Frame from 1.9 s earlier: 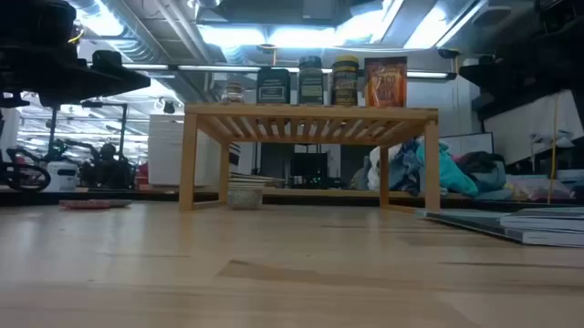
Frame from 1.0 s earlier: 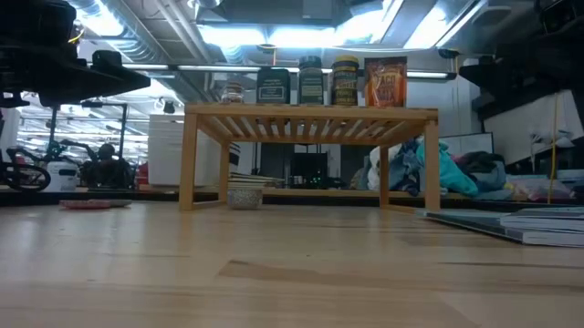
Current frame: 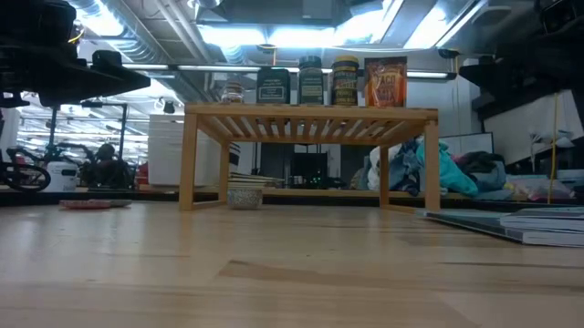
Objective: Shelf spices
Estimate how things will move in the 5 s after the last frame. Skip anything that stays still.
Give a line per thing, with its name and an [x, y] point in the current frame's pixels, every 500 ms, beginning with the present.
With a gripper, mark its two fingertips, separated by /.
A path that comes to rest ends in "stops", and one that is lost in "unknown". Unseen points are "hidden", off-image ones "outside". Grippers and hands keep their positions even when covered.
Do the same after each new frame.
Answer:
robot's left gripper: [150, 86]/[127, 91] [150, 86]/[127, 91] [150, 84]/[127, 92] [150, 88]/[127, 89] [155, 46]/[136, 25] [154, 30]/[135, 3] [158, 45]/[143, 14] [161, 56]/[153, 32] stops
robot's right gripper: [492, 55]/[457, 75] [493, 55]/[457, 75] [492, 55]/[457, 75] [492, 54]/[457, 75] [504, 14]/[461, 53] [505, 9]/[461, 54] [478, 30]/[454, 68] [460, 50]/[455, 82] stops

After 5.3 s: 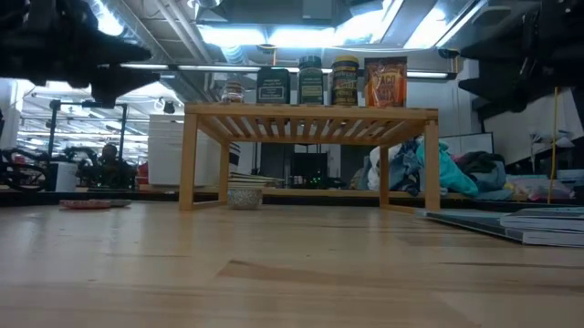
orange taco seasoning pouch: [385, 83] [385, 83] [385, 83] [385, 83] [385, 83] [385, 83] [385, 82] [386, 81] [403, 72] [424, 61] [438, 53]
robot's left gripper: [160, 83]/[152, 65] [157, 102]/[149, 89] stops
robot's right gripper: [457, 57]/[457, 87] [455, 68]/[458, 93] [450, 64]/[458, 84] [421, 68]/[433, 84] [380, 98]/[394, 107] [381, 99]/[393, 105] [383, 101]/[389, 106] [385, 105]/[386, 106] [388, 92]/[389, 94] [425, 77]/[426, 79] [440, 63]/[439, 66]

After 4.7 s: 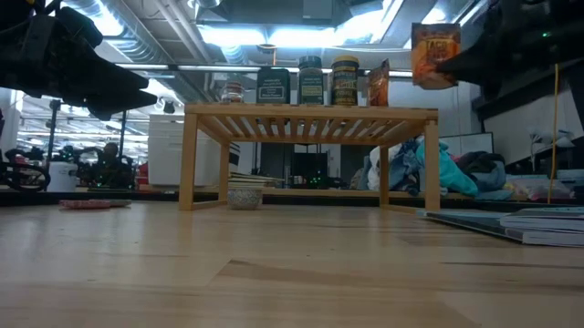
orange taco seasoning pouch: [435, 56] [440, 51] [434, 60] [388, 87] [357, 133] [355, 155] [356, 166] stops
robot's right gripper: [435, 71]/[435, 74] [444, 60]/[443, 64] [431, 82]/[430, 86] [385, 113]/[386, 116] [360, 165]/[362, 166] [360, 195]/[362, 195] [357, 200]/[362, 200] [351, 184]/[362, 185] [363, 131]/[375, 135] [402, 86]/[422, 85] [400, 74]/[421, 72]

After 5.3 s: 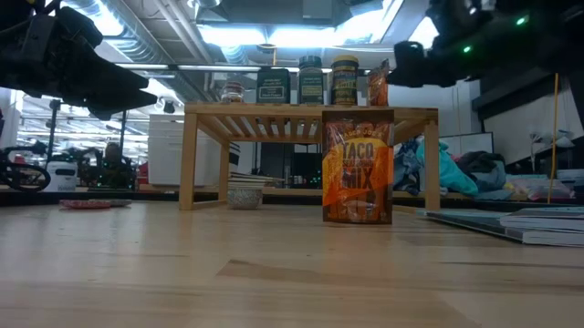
orange taco seasoning pouch: [378, 88] [378, 88] [379, 88] [387, 97] [394, 83] [408, 63] [416, 62] [424, 61] [413, 81] [394, 132] [390, 148]
robot's right gripper: [383, 82]/[401, 81] [375, 93]/[392, 92] [370, 104]/[385, 105] [374, 107]/[380, 107] [378, 93]/[382, 93] [409, 43]/[411, 45] [432, 32]/[432, 37] [408, 68]/[409, 72] [389, 92]/[390, 96] [369, 154]/[371, 154] [372, 181]/[373, 178]

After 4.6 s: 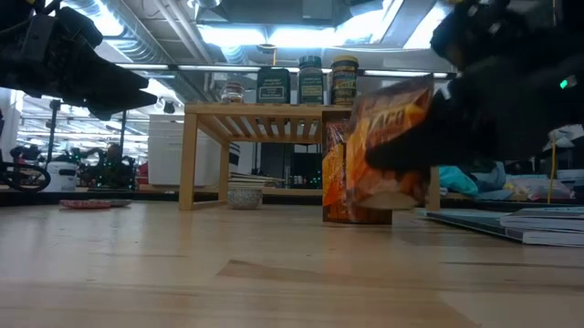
orange taco seasoning pouch: [390, 143] [390, 149] [390, 155] [390, 160] stops
robot's right gripper: [369, 166]/[371, 165] [372, 183]/[373, 180] [372, 190]/[373, 184] [365, 183]/[369, 173] [361, 153]/[367, 148] [404, 112]/[410, 105] [408, 60]/[420, 57] [384, 66]/[398, 68] [354, 79]/[367, 82] [347, 87]/[361, 91] [343, 81]/[354, 89]

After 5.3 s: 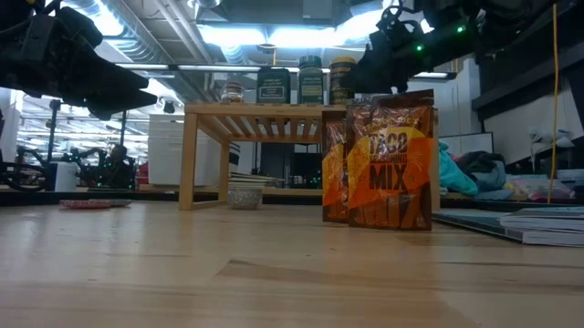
spice jar with yellow lid: [342, 82] [342, 82] [341, 81] [343, 79] [375, 55] [423, 47] [456, 65] [465, 77] [461, 96] [454, 115] [448, 128]
robot's right gripper: [337, 84]/[348, 92] [328, 97]/[339, 103] [330, 100]/[339, 104] [334, 95]/[342, 99] [368, 66]/[375, 70] [414, 62]/[420, 69] [445, 76]/[446, 87] [458, 90]/[453, 105] [448, 108]/[444, 123] [439, 128]/[436, 142] [431, 154]/[430, 163]

